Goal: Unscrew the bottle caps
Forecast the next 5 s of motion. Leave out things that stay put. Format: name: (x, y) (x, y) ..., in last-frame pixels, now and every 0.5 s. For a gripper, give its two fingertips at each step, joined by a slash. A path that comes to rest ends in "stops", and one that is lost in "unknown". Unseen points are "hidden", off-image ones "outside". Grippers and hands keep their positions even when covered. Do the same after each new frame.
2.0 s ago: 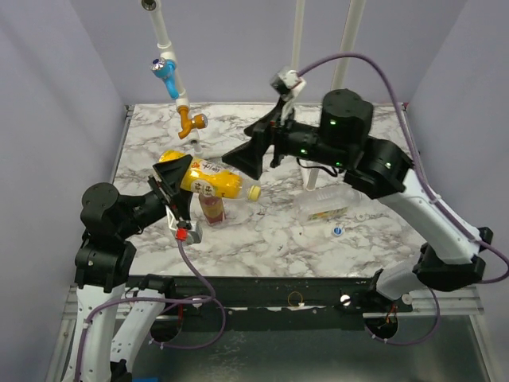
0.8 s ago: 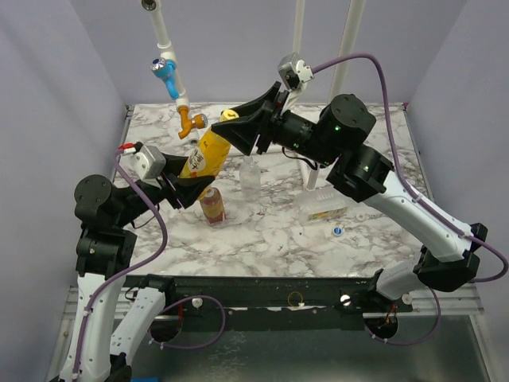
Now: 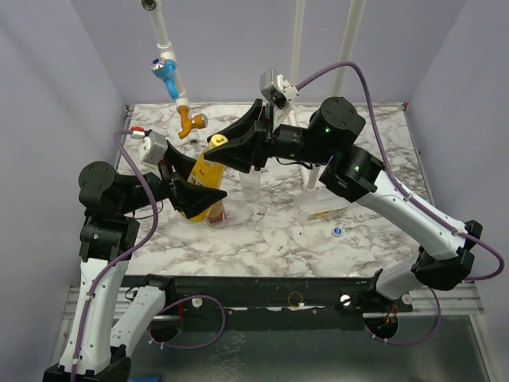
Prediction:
yellow drink bottle: (204, 181) (203, 180) (199, 168) (198, 168) (205, 184) (206, 193) (204, 184) (203, 179) (201, 173) (203, 181) (206, 201)
yellow bottle cap: (218, 142) (214, 137) (206, 125) (204, 124) (212, 142) (217, 152) hidden hidden hidden hidden (229, 169)
robot's left gripper: (217, 168)/(227, 190) (216, 167)/(224, 185) (209, 157)/(221, 172) (209, 157)/(221, 172) (222, 171)/(227, 189) (225, 185)/(224, 206) (213, 161)/(222, 180) (210, 160)/(221, 177) (211, 160)/(222, 176) (219, 169)/(225, 187) (225, 193)/(223, 215)
robot's right gripper: (205, 152)/(207, 141) (203, 143)/(211, 121) (193, 128)/(203, 113) (192, 124)/(197, 117) (196, 145)/(197, 134) (209, 164)/(206, 142) (190, 126)/(209, 95) (187, 126)/(202, 107) (190, 128)/(196, 120) (196, 142)/(198, 131) (211, 185)/(206, 170)

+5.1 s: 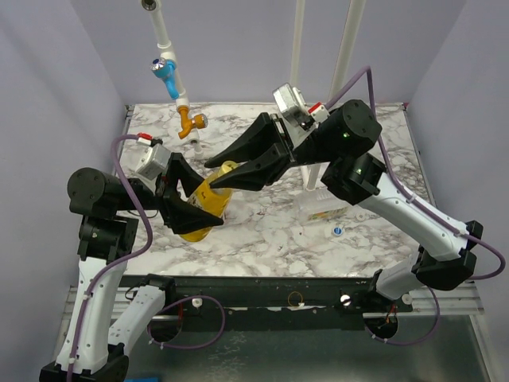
yellow drink bottle: (207, 205) (203, 177) (196, 165) (195, 165) (196, 166) (196, 166) (197, 166) (200, 172) (205, 198) (202, 188) (196, 168)
yellow bottle cap: (229, 169) (220, 141) hidden (203, 120) (205, 121) (205, 121) hidden hidden (227, 166) (217, 147) (204, 123)
robot's left gripper: (225, 194)/(223, 215) (216, 163)/(223, 181) (204, 152)/(217, 168) (204, 152)/(217, 168) (204, 153)/(217, 169) (204, 153)/(217, 169) (205, 154)/(218, 170) (207, 156)/(219, 173) (223, 189)/(223, 211) (222, 180)/(225, 200) (204, 152)/(217, 169)
robot's right gripper: (211, 184)/(205, 168) (201, 111)/(216, 80) (188, 122)/(204, 101) (190, 128)/(197, 119) (192, 126)/(202, 111) (191, 126)/(201, 110) (190, 127)/(197, 116) (190, 127)/(195, 118) (213, 175)/(208, 161) (213, 150)/(214, 113) (190, 123)/(205, 104)

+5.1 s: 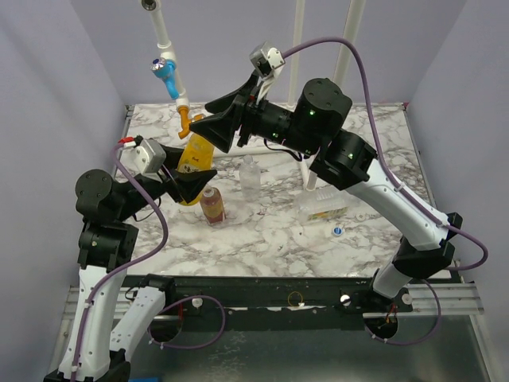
yellow drink bottle: (195, 164) (196, 168) (202, 188) (206, 199) (202, 177) (199, 168) (204, 187) (206, 191) (203, 176) (200, 169) (203, 184)
yellow bottle cap: (201, 119) hidden hidden (227, 160) (213, 132) (206, 121) (219, 147) (224, 150) (221, 137) hidden (218, 142)
robot's left gripper: (203, 151)/(216, 168) (203, 151)/(216, 167) (221, 171)/(225, 191) (224, 189)/(223, 210) (210, 157)/(220, 174) (208, 155)/(220, 171) (219, 171)/(225, 190) (225, 193)/(224, 214) (213, 160)/(222, 177) (210, 156)/(221, 172) (218, 170)/(225, 188)
robot's right gripper: (190, 124)/(204, 106) (193, 120)/(199, 113) (206, 149)/(207, 137) (220, 177)/(213, 143) (192, 121)/(209, 95) (194, 124)/(203, 113) (203, 151)/(204, 139) (214, 185)/(207, 159) (202, 118)/(219, 92) (196, 122)/(203, 114) (203, 148)/(204, 137)

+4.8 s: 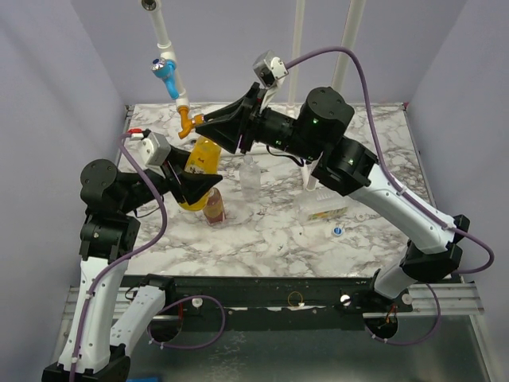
yellow drink bottle: (200, 169) (208, 206) (205, 180) (200, 169) (203, 173) (207, 183) (209, 190) (209, 191) (207, 193) (206, 189) (206, 188)
yellow bottle cap: (210, 123) (229, 170) (221, 134) hidden (216, 127) (226, 141) (239, 149) (271, 149) (266, 162) hidden hidden
robot's left gripper: (211, 158)/(221, 174) (225, 195)/(224, 216) (220, 171)/(226, 187) (212, 158)/(222, 174) (212, 159)/(222, 174) (221, 173)/(226, 192) (224, 180)/(226, 200) (227, 187)/(228, 203) (221, 182)/(225, 201) (220, 179)/(225, 198) (219, 178)/(225, 196)
robot's right gripper: (197, 127)/(202, 119) (216, 187)/(210, 173) (203, 141)/(214, 107) (194, 125)/(210, 106) (198, 125)/(204, 117) (210, 153)/(211, 140) (219, 159)/(219, 146) (245, 155)/(243, 139) (269, 172)/(275, 166) (312, 226)/(319, 227) (318, 236)/(325, 239)

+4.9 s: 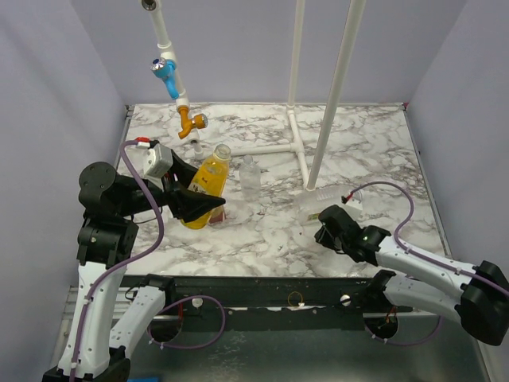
yellow drink bottle: (206, 188) (206, 187) (206, 186) (206, 186) (206, 184) (206, 181) (227, 183) (262, 201) (267, 205) stops
robot's left gripper: (219, 178)/(225, 196) (220, 177)/(225, 195) (220, 177)/(225, 195) (220, 177)/(225, 195) (221, 175)/(226, 192) (221, 174)/(227, 191) (211, 166)/(226, 192) (197, 153)/(220, 170) stops
robot's right gripper: (318, 235)/(325, 237) (316, 235)/(329, 242) (310, 192)/(325, 198) (273, 165)/(283, 143) (225, 167)/(226, 136) (213, 153)/(213, 142) (235, 155)/(239, 146) (256, 181)/(262, 174) (261, 187)/(268, 181) (257, 194)/(274, 181) (271, 181)/(299, 175)

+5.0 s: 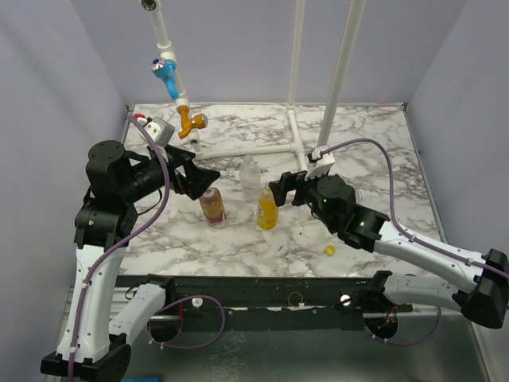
large clear plastic bottle: (329, 202) (329, 202) (329, 202) (329, 202) (329, 202) (327, 206) (330, 203) (339, 199) (340, 183) (302, 173) (264, 163)
robot's left gripper: (197, 155)/(220, 172) (199, 155)/(221, 173) (200, 152)/(221, 171) (202, 154)/(222, 174) (205, 156)/(224, 175) (204, 155)/(223, 176) (205, 158)/(224, 177) (220, 168)/(232, 183) (243, 171)/(251, 179) (267, 136)/(276, 150) (238, 149)/(253, 170)
robot's right gripper: (271, 182)/(299, 174) (315, 193)/(341, 206) (328, 188)/(351, 205) (361, 184)/(377, 207) (352, 183)/(367, 206) (352, 189)/(358, 202) (359, 176)/(363, 186) (371, 162)/(376, 170) (367, 133)/(373, 138) (303, 110)/(311, 110) (253, 111)/(265, 108)

